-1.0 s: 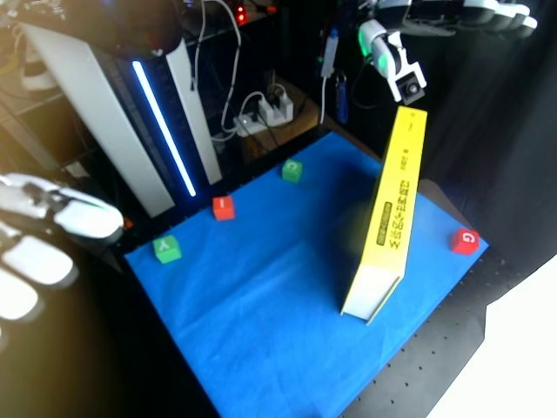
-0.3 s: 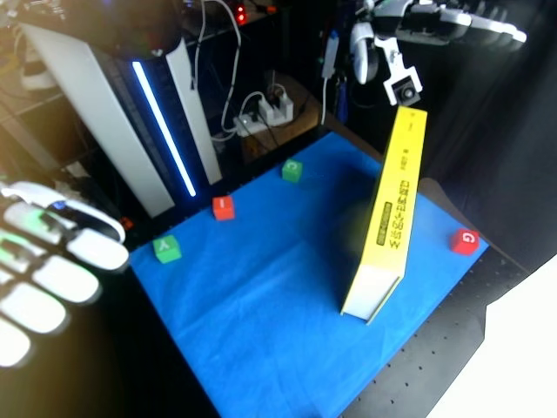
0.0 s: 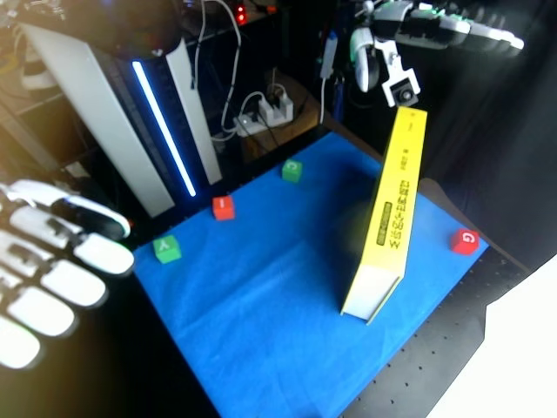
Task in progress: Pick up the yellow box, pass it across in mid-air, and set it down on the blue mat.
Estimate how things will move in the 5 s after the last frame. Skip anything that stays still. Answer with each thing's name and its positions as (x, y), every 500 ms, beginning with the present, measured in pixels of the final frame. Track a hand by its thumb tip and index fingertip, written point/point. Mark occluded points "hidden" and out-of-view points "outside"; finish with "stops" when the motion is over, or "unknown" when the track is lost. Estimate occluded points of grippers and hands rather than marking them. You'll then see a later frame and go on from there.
yellow box: (386, 218) (386, 218) (389, 220) (360, 214) (331, 207) (302, 200) (307, 200) (309, 265) (237, 280) (178, 321) (221, 296)
left hand: (126, 231)/(130, 263) (132, 232)/(143, 265) (136, 236)/(151, 264) (179, 228)/(207, 245) (222, 220)/(264, 226) (265, 212)/(320, 206) (266, 210)/(311, 216) (242, 235)/(279, 258) (137, 244)/(165, 279) (106, 283)/(77, 348) (138, 266)/(137, 329)
right hand: (365, 89)/(520, 45) (365, 112)/(515, 78) (379, 162)/(438, 179) (355, 147)/(408, 162) (331, 132)/(379, 146) (307, 117)/(350, 130) (308, 117)/(350, 130) (323, 120)/(472, 106) (366, 102)/(514, 77) (372, 97)/(515, 70) (374, 99)/(514, 73)

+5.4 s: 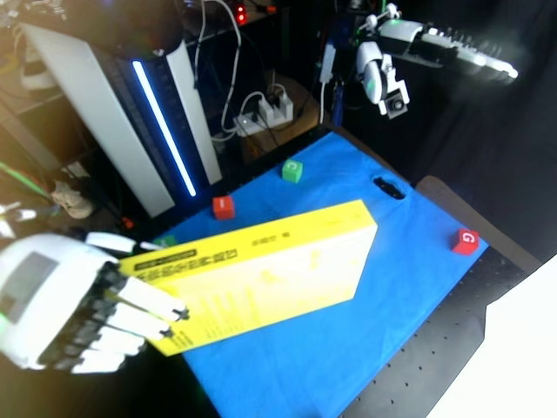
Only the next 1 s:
left hand: (164, 253)/(184, 313) (171, 256)/(202, 317) (178, 260)/(219, 320)

